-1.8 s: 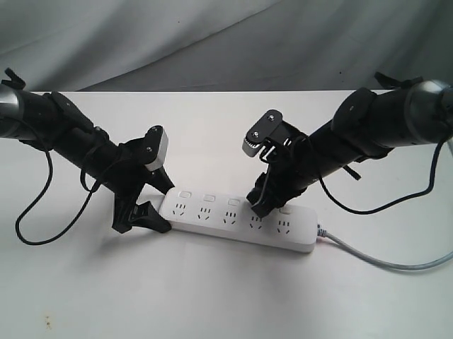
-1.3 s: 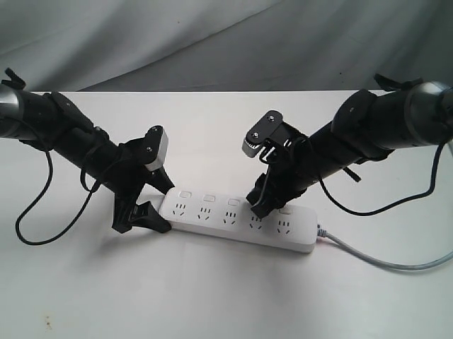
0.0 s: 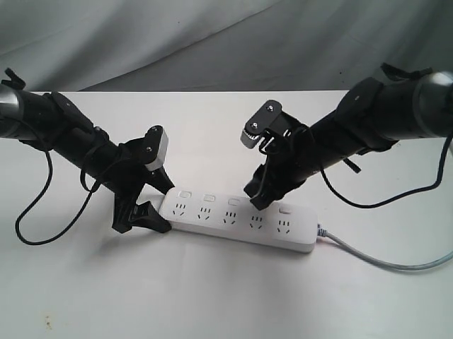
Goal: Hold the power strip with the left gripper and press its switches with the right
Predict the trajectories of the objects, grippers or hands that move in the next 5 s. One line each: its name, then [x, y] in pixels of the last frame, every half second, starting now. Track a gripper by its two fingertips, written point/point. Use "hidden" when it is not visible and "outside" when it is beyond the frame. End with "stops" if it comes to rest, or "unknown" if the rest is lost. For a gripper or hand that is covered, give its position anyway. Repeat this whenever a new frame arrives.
right gripper: [253, 203]/[246, 191] [264, 208]/[256, 196] [275, 214]/[267, 202] [284, 219]/[276, 206] [285, 215]/[278, 203] [282, 215]/[275, 203] [282, 215]/[275, 204] [288, 214]/[281, 204] [296, 195]/[288, 180] [308, 170]/[318, 151] [360, 195]/[375, 174]

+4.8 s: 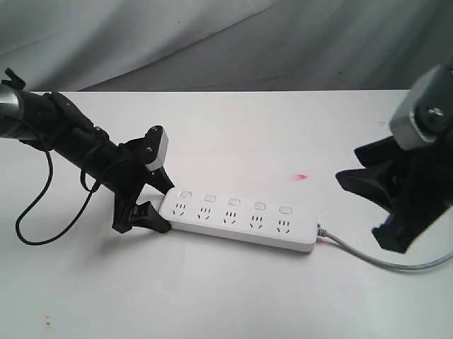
right gripper: [338, 177]/[355, 152] [394, 222]/[403, 206] [394, 225]/[399, 215] [424, 199]/[428, 189] outside outside outside outside outside outside outside

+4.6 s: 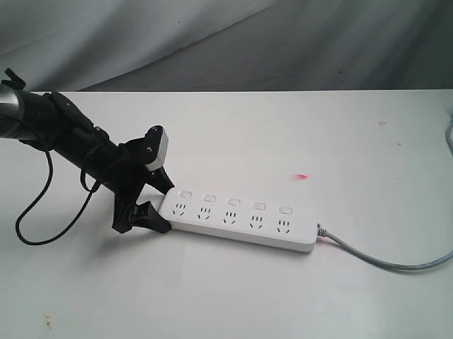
white power strip: [239, 220] [238, 211] [238, 203] [238, 195] stops
left gripper: [170, 228]/[173, 189] [173, 226]/[173, 185] [176, 223]/[172, 181] [178, 221]/[172, 177] [150, 176]/[136, 128] [138, 142]/[130, 115] [136, 130]/[136, 123] [78, 106]/[79, 97] outside outside outside

